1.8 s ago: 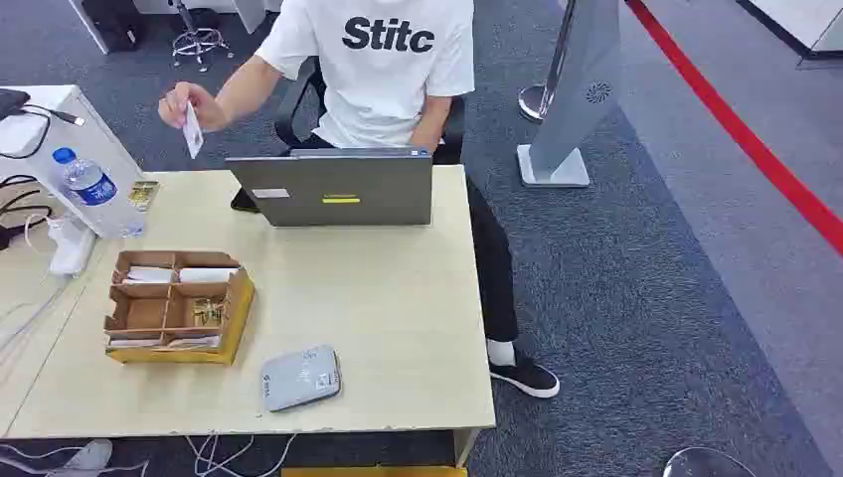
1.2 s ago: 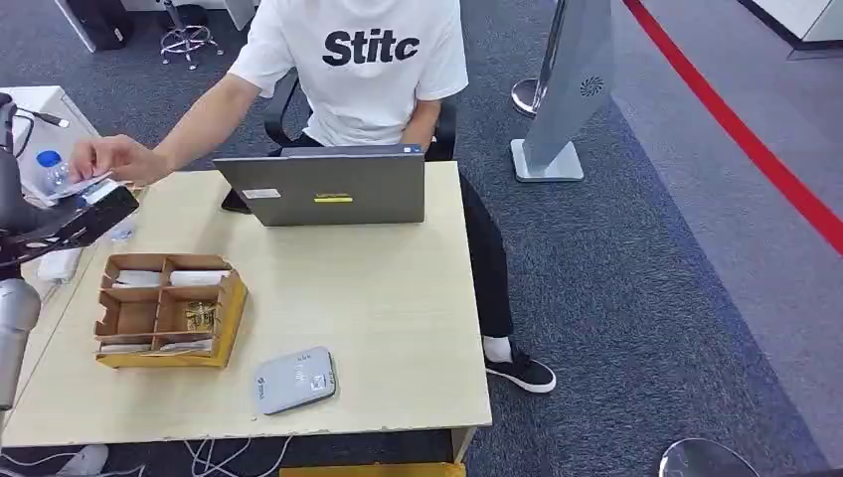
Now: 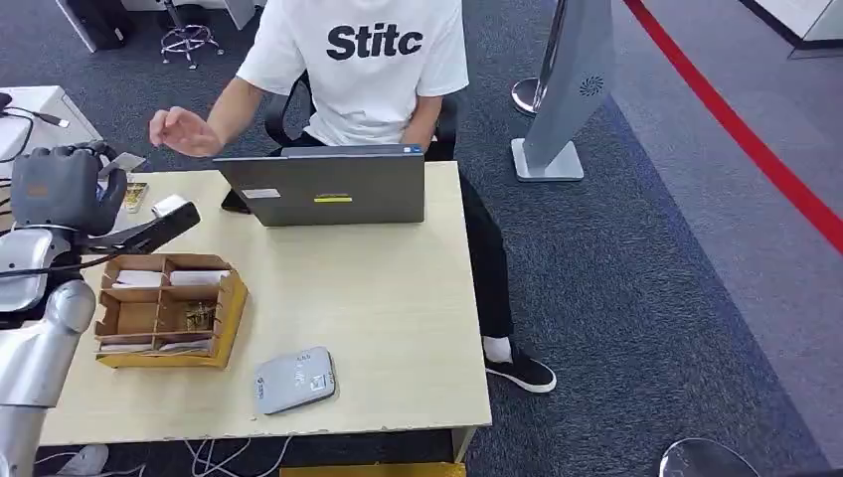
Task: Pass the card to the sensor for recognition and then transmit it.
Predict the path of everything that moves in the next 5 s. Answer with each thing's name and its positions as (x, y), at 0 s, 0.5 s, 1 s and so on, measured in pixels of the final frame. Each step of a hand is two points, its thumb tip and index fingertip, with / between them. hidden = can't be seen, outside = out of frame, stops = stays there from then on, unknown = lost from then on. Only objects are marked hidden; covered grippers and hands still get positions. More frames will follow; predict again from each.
white card: (124, 163) (135, 167) (198, 246) (280, 355) (297, 386) (277, 384) (258, 381) (240, 349) (158, 262) (112, 218) (146, 202)
left robot hand: (119, 170)/(112, 154) (128, 174)/(123, 159) (202, 255)/(199, 242) (289, 362)/(288, 348) (301, 389)/(299, 373) (280, 387)/(274, 370) (258, 385)/(250, 368) (236, 356)/(229, 340) (155, 271)/(146, 256) (114, 224)/(104, 210) (135, 240)/(111, 212)
human hand: (167, 128)/(155, 138) (238, 139)/(230, 146) (288, 138)/(282, 145) (294, 134)/(289, 141) (293, 137)/(288, 144) (293, 140)/(286, 147) (292, 144)/(285, 150) (294, 122)/(293, 129) (205, 169)/(170, 168) (133, 219)/(97, 210) (154, 204)/(138, 210)

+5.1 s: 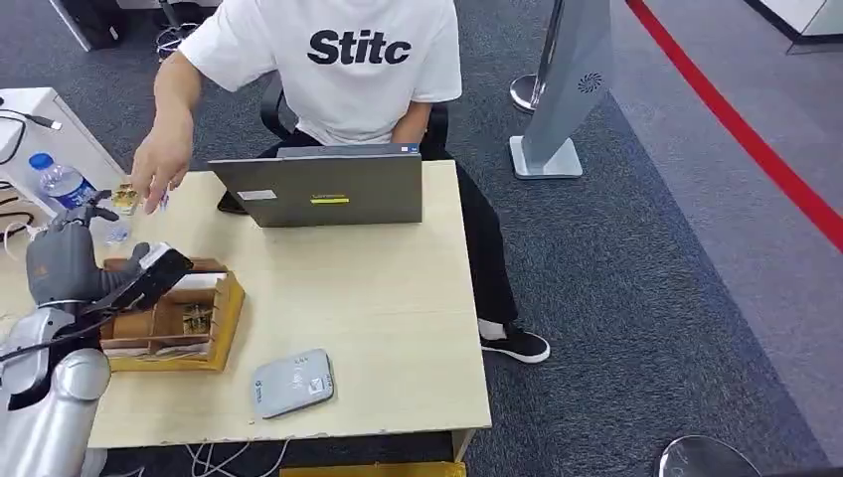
white card: (158, 198) (178, 196) stops
left robot hand: (142, 246)/(113, 215) (182, 287)/(120, 204) (173, 387)/(182, 296) (154, 390)/(173, 305) (142, 395)/(168, 316) (168, 392)/(182, 318) (187, 394)/(196, 320) (179, 391)/(186, 314) (160, 389)/(164, 325) (146, 378)/(154, 346) (143, 370)/(154, 357)
human hand: (165, 199)/(149, 211) (195, 183)/(166, 187) (273, 156)/(262, 158) stops

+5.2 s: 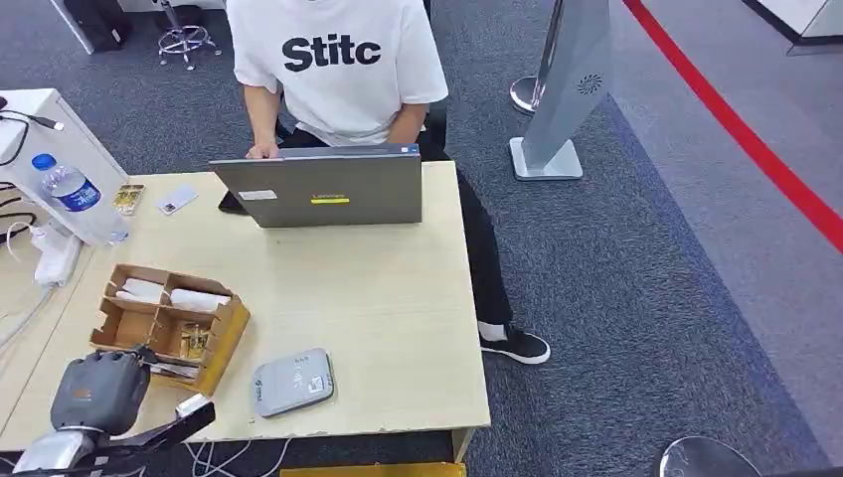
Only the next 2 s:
tan card: hidden hidden (65, 292) (65, 282) (65, 272)
left robot hand: (144, 370)/(154, 357) (85, 327)/(96, 313) (39, 292)/(48, 277) (44, 289)/(41, 269) (48, 287)/(35, 261)
human hand: (273, 156)/(261, 158) (257, 145)/(247, 148) (231, 145)/(222, 150) (160, 193)/(151, 202) (89, 242)/(81, 254)

